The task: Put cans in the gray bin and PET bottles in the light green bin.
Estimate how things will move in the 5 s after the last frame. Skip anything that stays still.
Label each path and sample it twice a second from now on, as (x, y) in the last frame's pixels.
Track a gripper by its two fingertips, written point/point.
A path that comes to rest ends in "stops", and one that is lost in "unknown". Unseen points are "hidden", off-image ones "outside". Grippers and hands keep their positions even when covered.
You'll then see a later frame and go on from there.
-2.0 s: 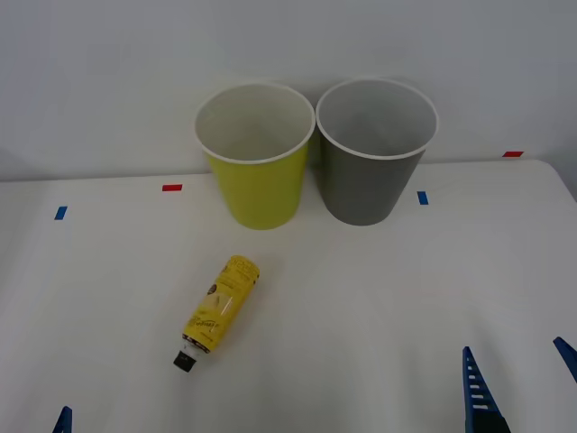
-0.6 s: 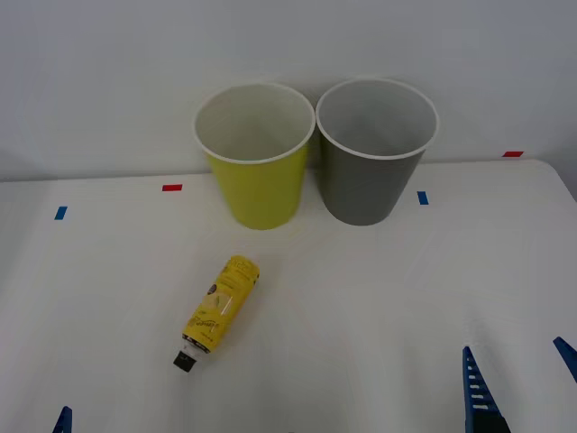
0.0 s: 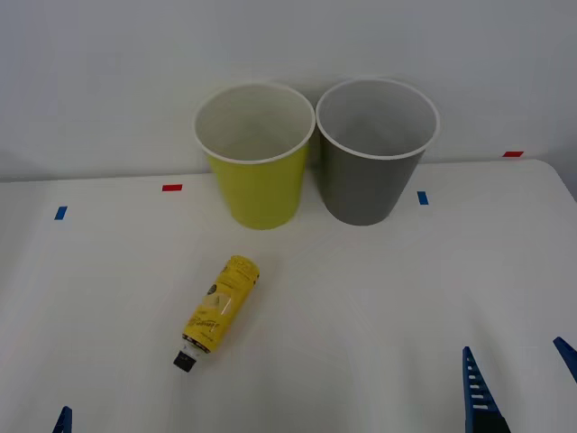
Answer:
robot's left gripper: (62, 413)/outside (71, 419)/outside (87, 412)/(7, 397) (117, 385)/(50, 360) (148, 364)/(87, 333) (170, 332)/(113, 304) (193, 318)/(139, 288) (191, 323)/(135, 291) (196, 312)/(142, 287) (215, 304)/(163, 279) (236, 308)/(183, 284)

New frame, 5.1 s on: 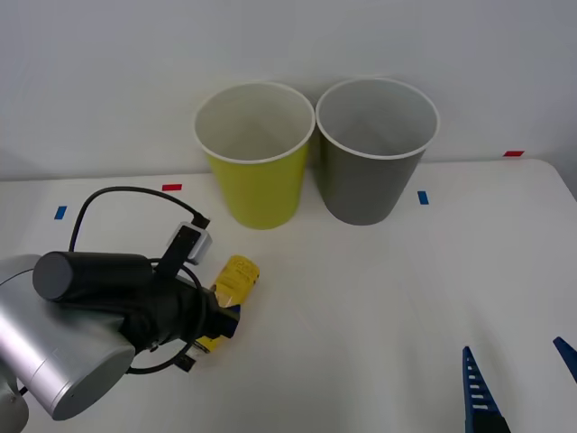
robot's left gripper: (236, 308)/(183, 283) (239, 297)/(191, 271) (248, 296)/(200, 268) (254, 296)/(205, 271) (258, 296)/(208, 272) (260, 297)/(212, 274) (259, 300)/(211, 276) (255, 304)/(208, 280) (252, 302)/(206, 280) (246, 306)/(203, 282) (232, 294)/(222, 289)

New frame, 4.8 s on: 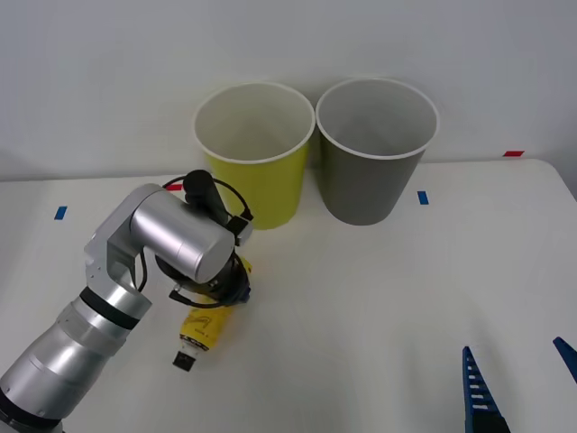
yellow PET bottle with black cap: (215, 307) (212, 304) (206, 287) (195, 267) (175, 225) (157, 152) (144, 66) (170, 40) (211, 35) (252, 30) (261, 32)
robot's left gripper: (238, 298)/(215, 285) (231, 292)/(223, 287) (227, 272)/(219, 267) (221, 248)/(211, 243) (199, 202)/(188, 195) (186, 142)/(173, 136) (156, 16)/(139, 9) outside outside outside outside

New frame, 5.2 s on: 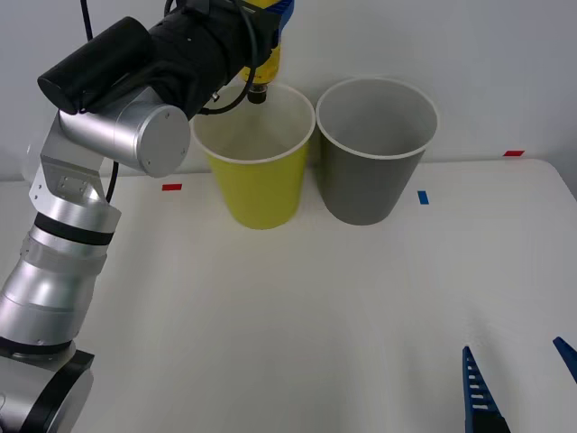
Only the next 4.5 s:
yellow PET bottle with black cap: (261, 34) (271, 140) (269, 165) (269, 159) stops
robot's left gripper: outside (302, 12)/outside (304, 12)/outside (251, 50)/(179, 20) (189, 110)/(115, 82) (135, 168)/(58, 152) (99, 230)/(21, 224) (103, 303)/(28, 300) (92, 364)/(11, 361) (84, 384)/(1, 382)

